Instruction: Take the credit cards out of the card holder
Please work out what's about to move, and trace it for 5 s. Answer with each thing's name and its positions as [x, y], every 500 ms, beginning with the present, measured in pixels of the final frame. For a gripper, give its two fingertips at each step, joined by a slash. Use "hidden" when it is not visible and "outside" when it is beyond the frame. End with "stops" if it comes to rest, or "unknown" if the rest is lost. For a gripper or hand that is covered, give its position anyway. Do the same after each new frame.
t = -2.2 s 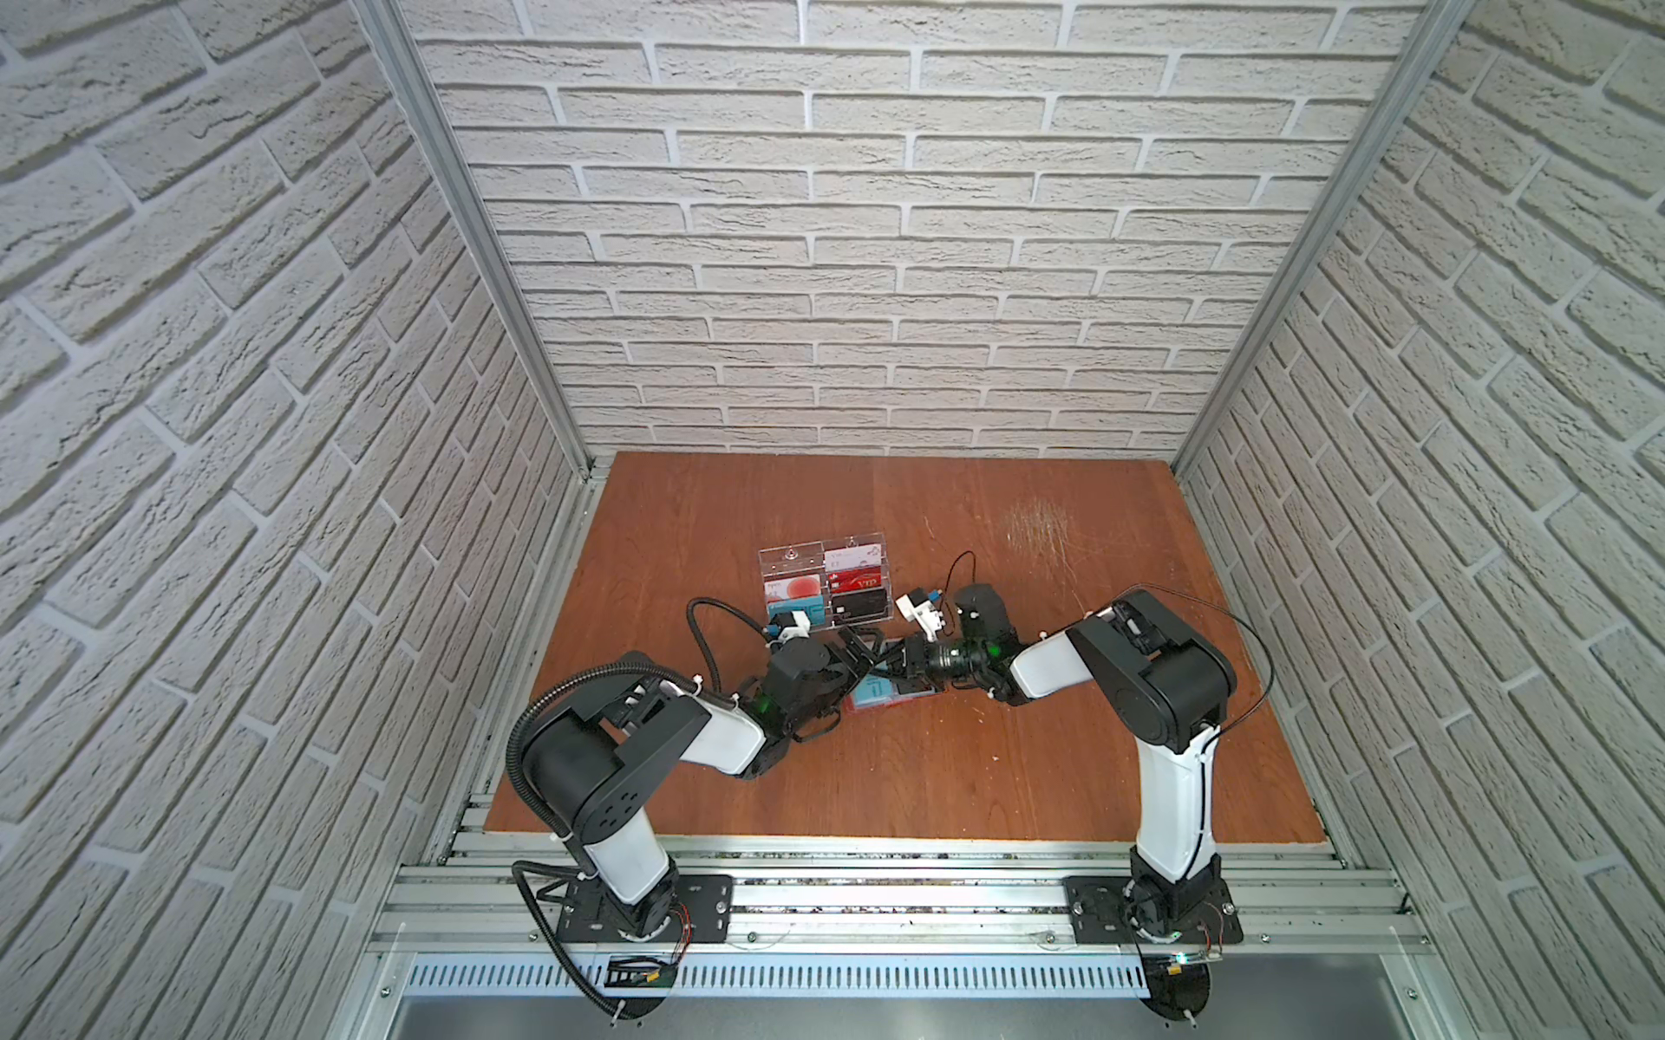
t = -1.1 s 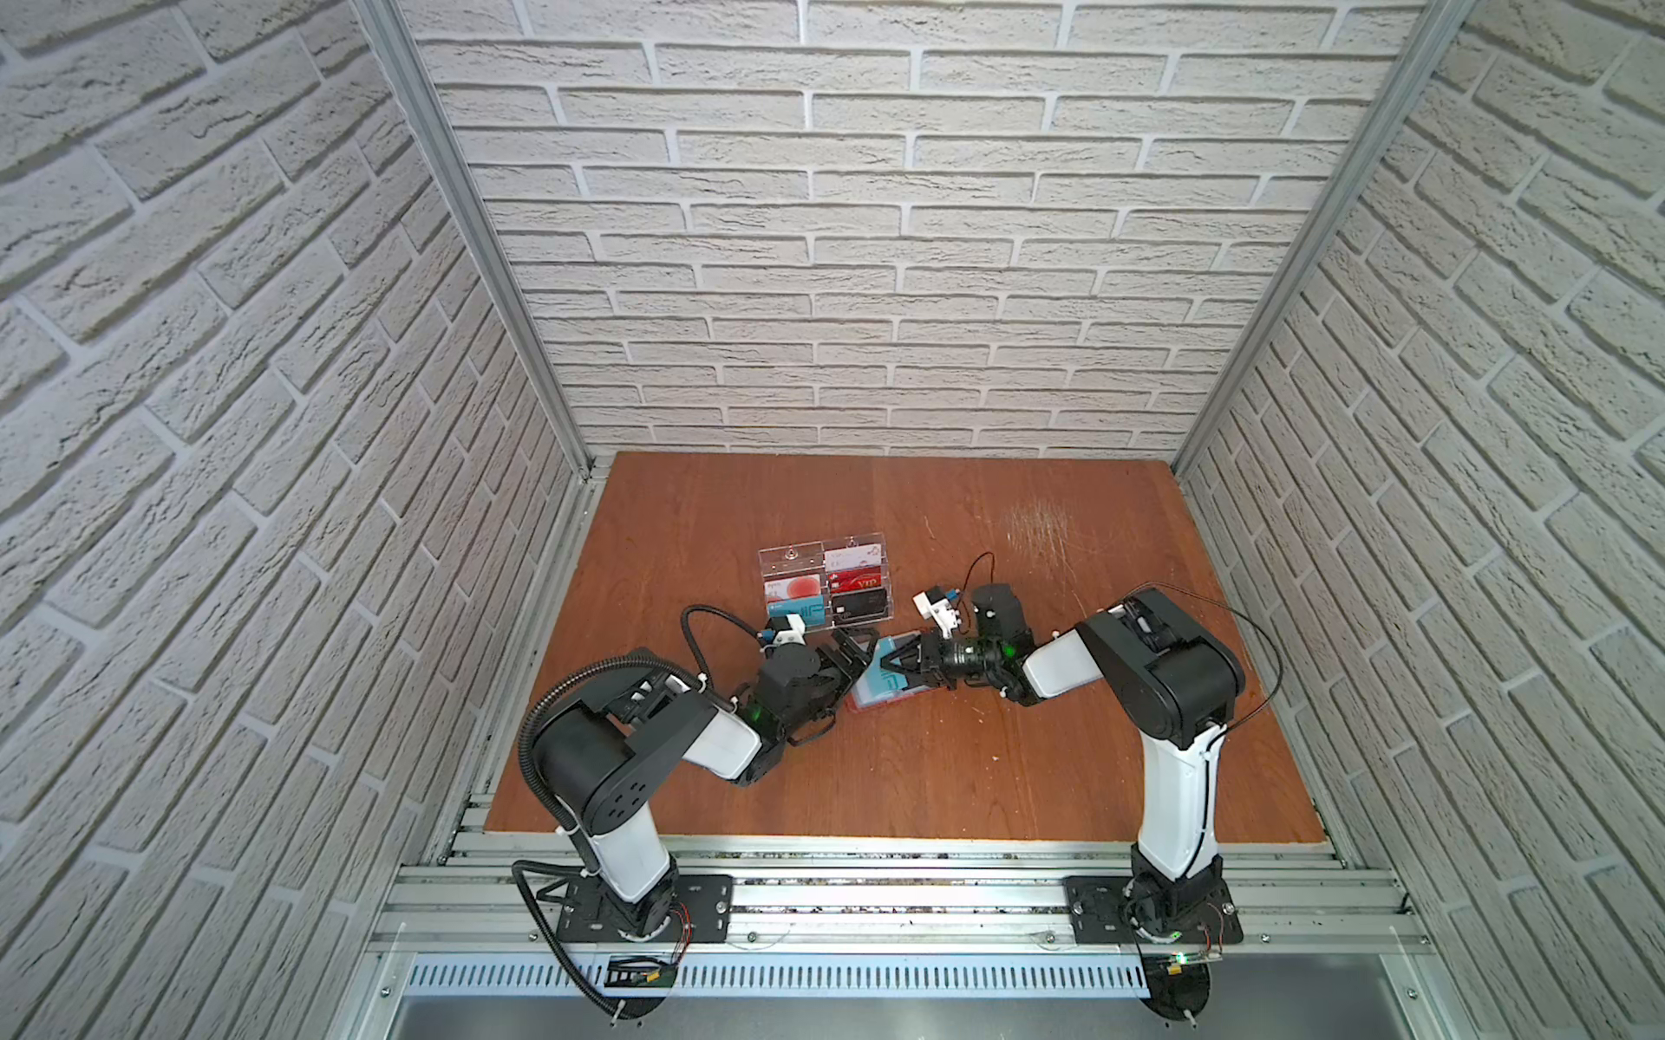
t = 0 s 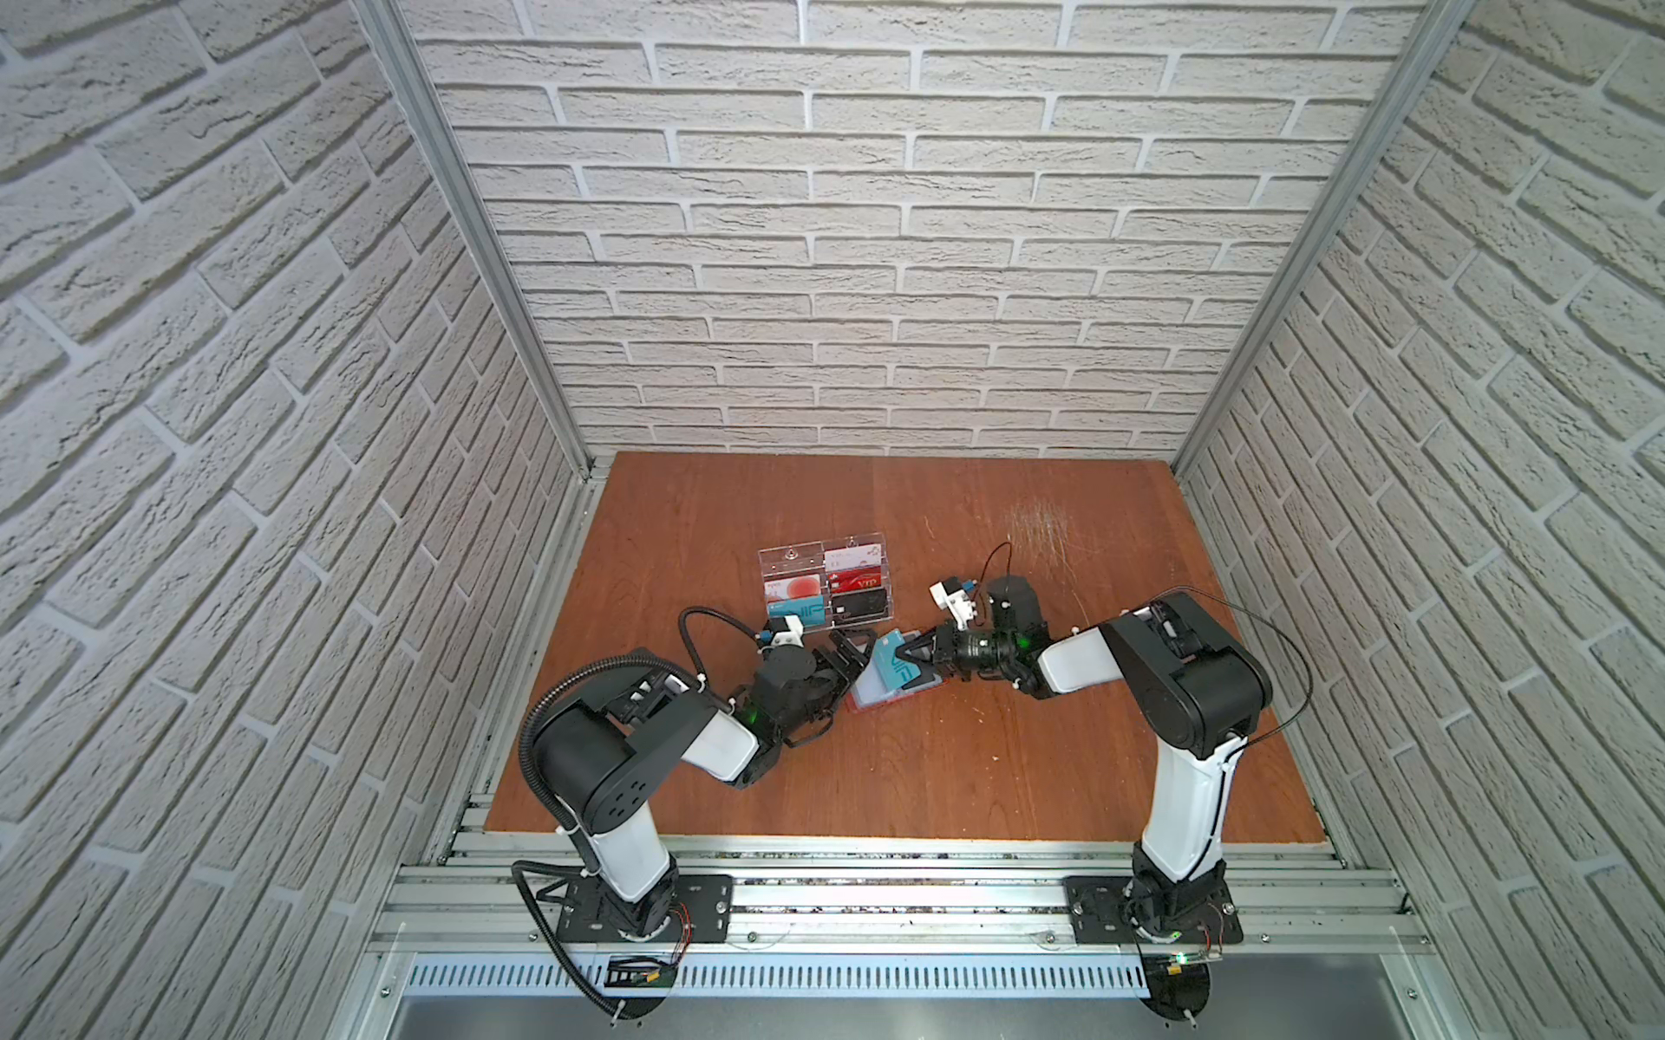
teal credit card: [895, 660] [903, 654] [911, 649] [880, 628] [839, 613] [810, 611] stops
left gripper: [845, 632]/[869, 653] [832, 626]/[854, 646] [819, 620]/[838, 638] [765, 598]/[788, 612] [726, 565]/[753, 574] [726, 529]/[754, 536] [728, 516]/[756, 522] stops
right gripper: [895, 650]/[895, 658] [904, 644]/[906, 652] [914, 638]/[916, 646] [886, 618]/[890, 625] [849, 602]/[854, 610] [823, 601]/[828, 608] [814, 603]/[819, 610] stops

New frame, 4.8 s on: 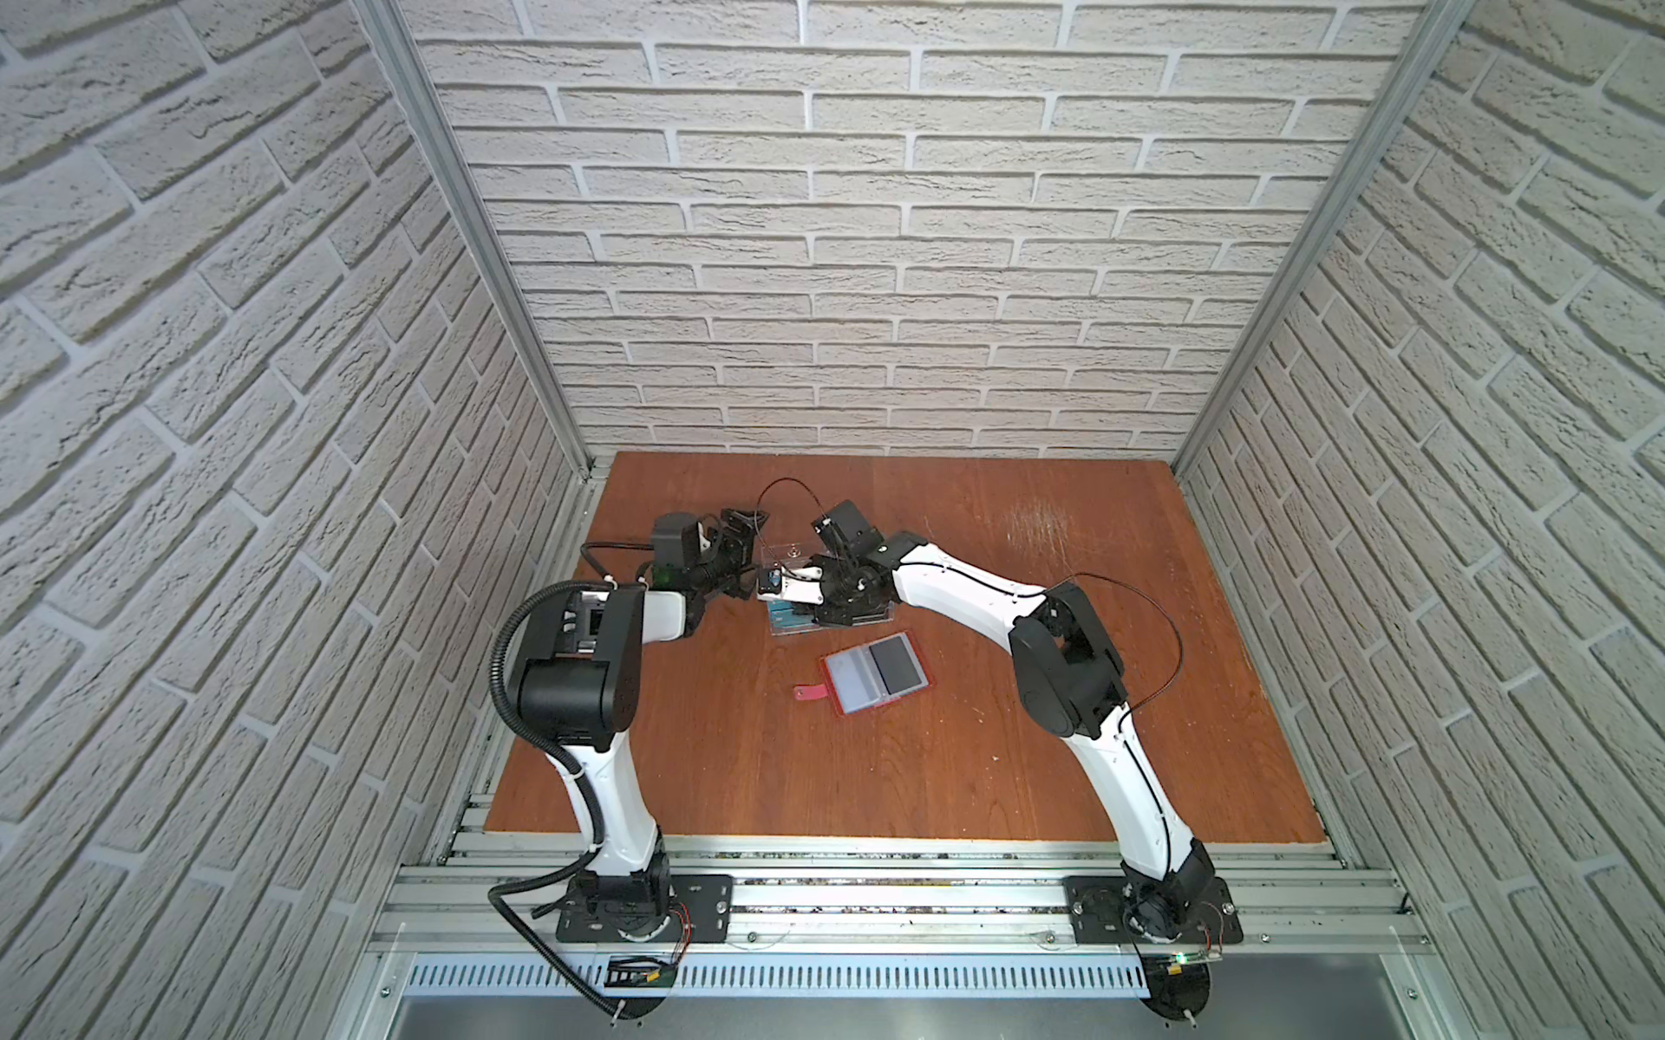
left gripper: [736, 512]/[765, 517] [736, 514]/[765, 520] [736, 518]/[767, 526] [735, 526]/[766, 536] [731, 540]/[761, 550] [728, 555]/[757, 566] [728, 576]/[755, 586] [794, 602]/[813, 620] [838, 625]/[852, 647] [850, 633]/[860, 658] [858, 634]/[864, 662]
right gripper: [809, 608]/[814, 616] [806, 604]/[814, 620] [805, 605]/[814, 622] [802, 607]/[813, 625] [799, 609]/[811, 629] [796, 611]/[809, 631] [796, 611]/[809, 630] [852, 594]/[861, 614] [923, 605]/[932, 634] [940, 627]/[950, 654] [924, 643]/[934, 663]

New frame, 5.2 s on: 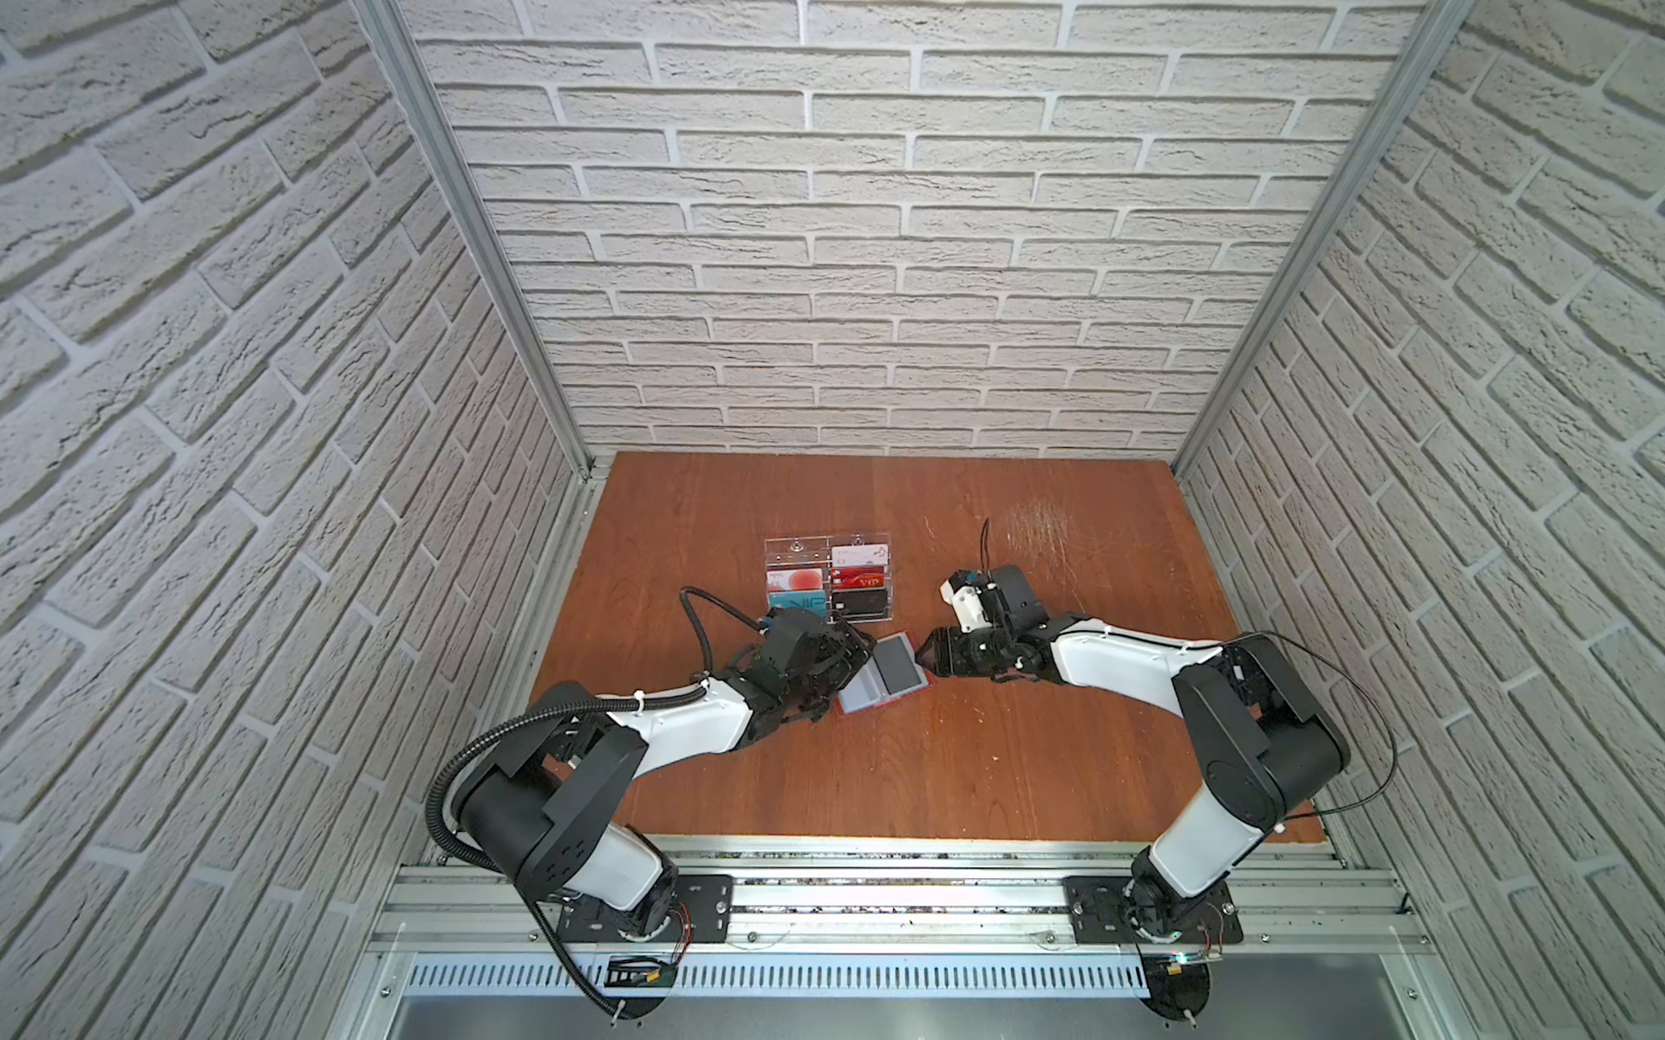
black credit card: [895, 666] [895, 666] [892, 667] [889, 668] [887, 668] [884, 667] [882, 661] [882, 659] [877, 663] [868, 666] [861, 666]

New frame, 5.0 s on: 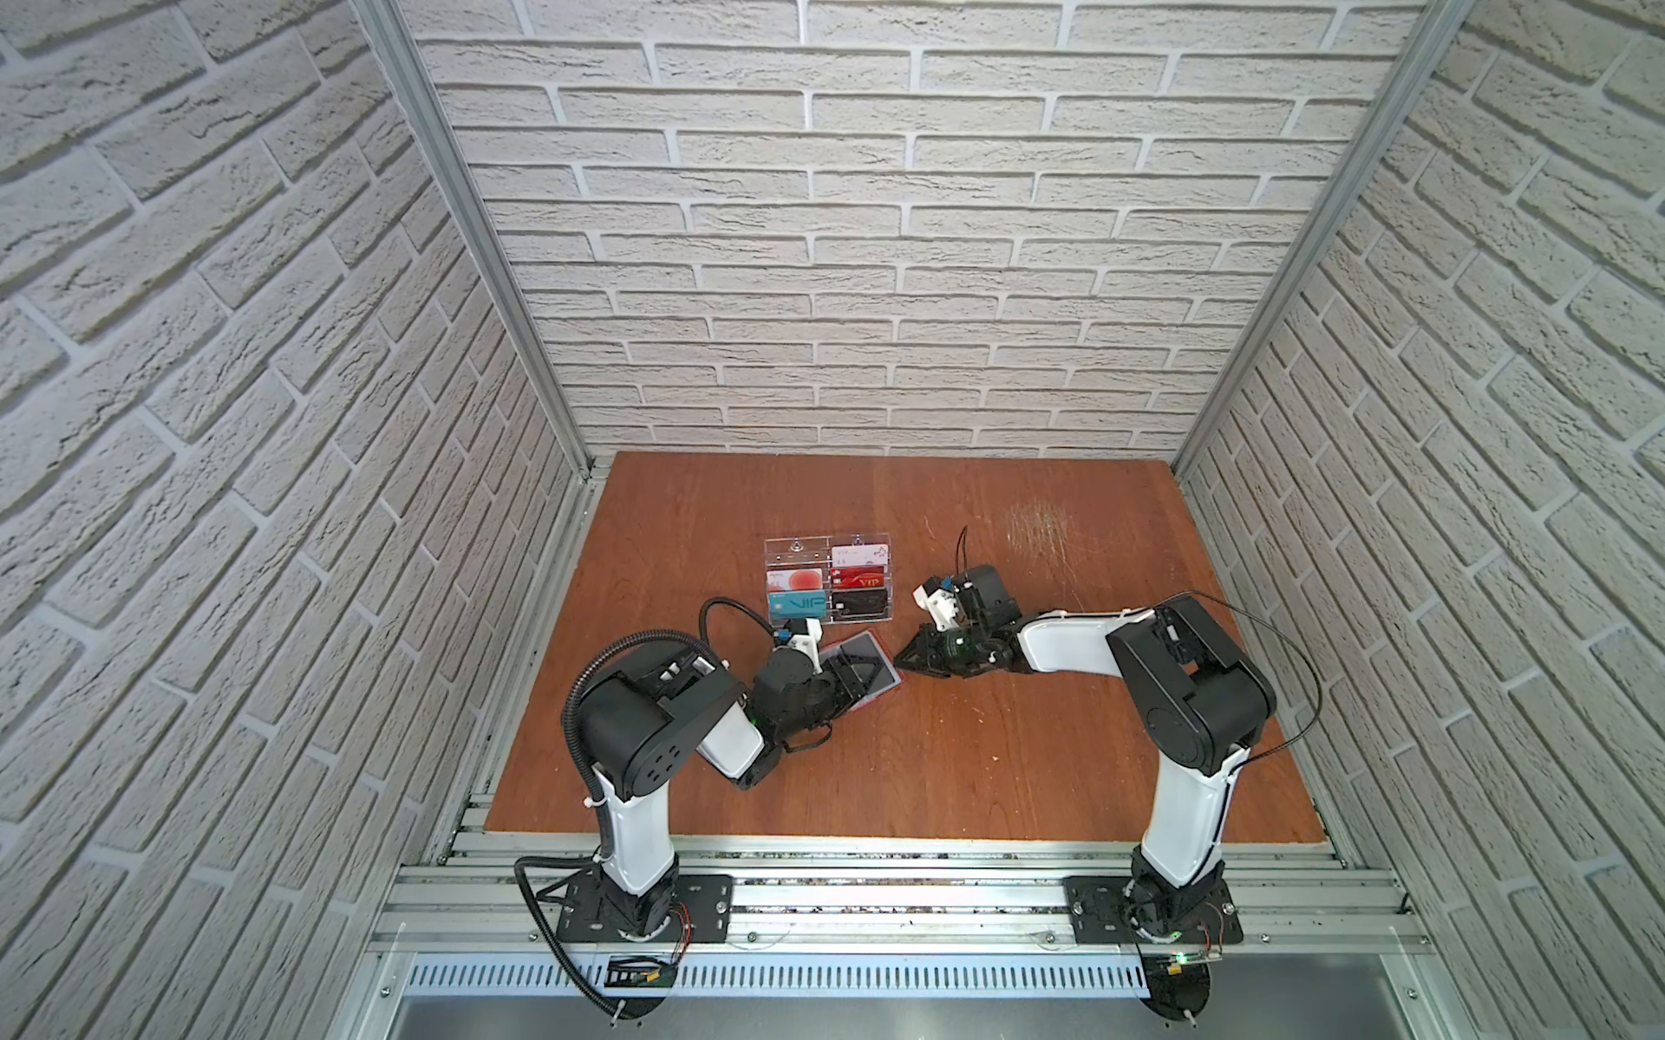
black credit card: [861, 666] [850, 668] [840, 671] [837, 671] [832, 671] [827, 671] [834, 658] [850, 649] [866, 640] stops
left gripper: [858, 658]/[877, 673] [849, 658]/[866, 673] [838, 658]/[853, 673] [831, 661]/[845, 676] [821, 666]/[834, 680] [812, 671]/[822, 684] [816, 661]/[826, 674] [831, 654]/[842, 667] [845, 647]/[858, 660] stops

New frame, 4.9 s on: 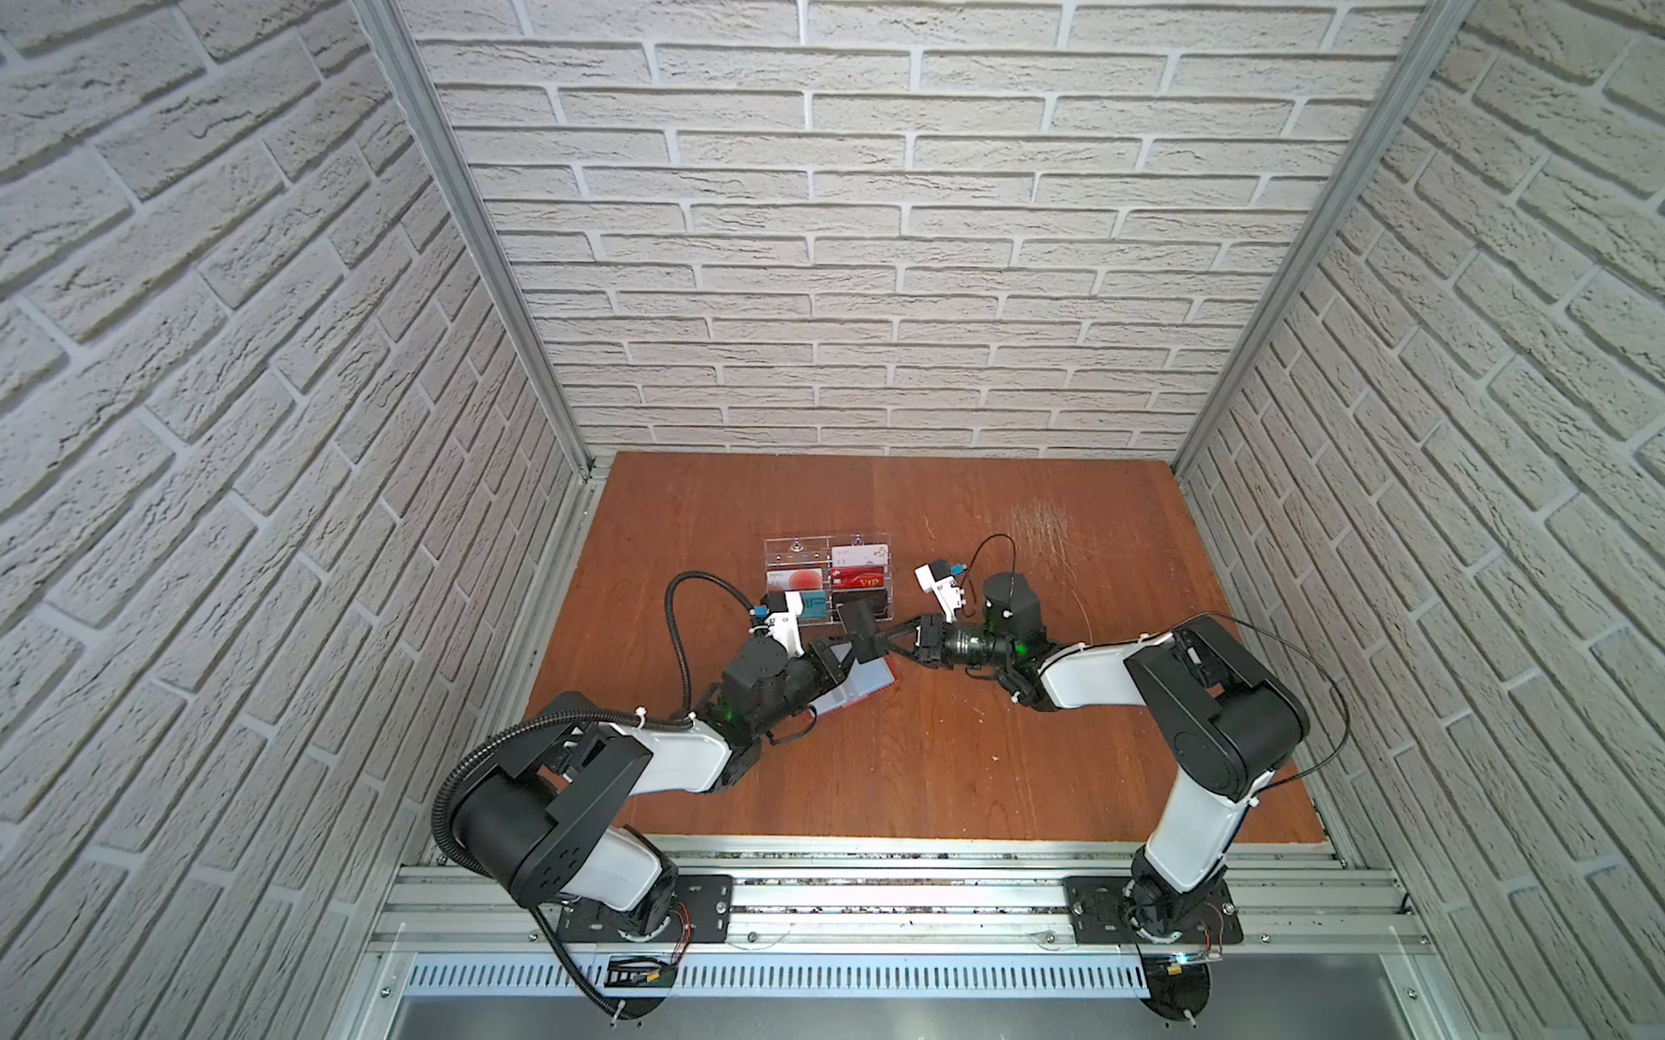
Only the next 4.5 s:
black credit card: [861, 632] [858, 624] [858, 621] [871, 621] [929, 603] [941, 606] [941, 600] [928, 596] stops
left gripper: [840, 642]/[853, 653] [837, 636]/[851, 647] [835, 632]/[851, 645] [814, 627]/[840, 655] [851, 627]/[877, 647] [881, 621]/[910, 641] [887, 617]/[914, 633] [895, 619]/[918, 626] [896, 619]/[917, 626] [885, 621]/[908, 636]
right gripper: [879, 632]/[884, 650] [874, 629]/[878, 646] [871, 629]/[874, 637] [890, 629]/[892, 637] [942, 621]/[944, 632] [944, 624]/[947, 634] [942, 618]/[944, 629] [930, 617]/[933, 627] stops

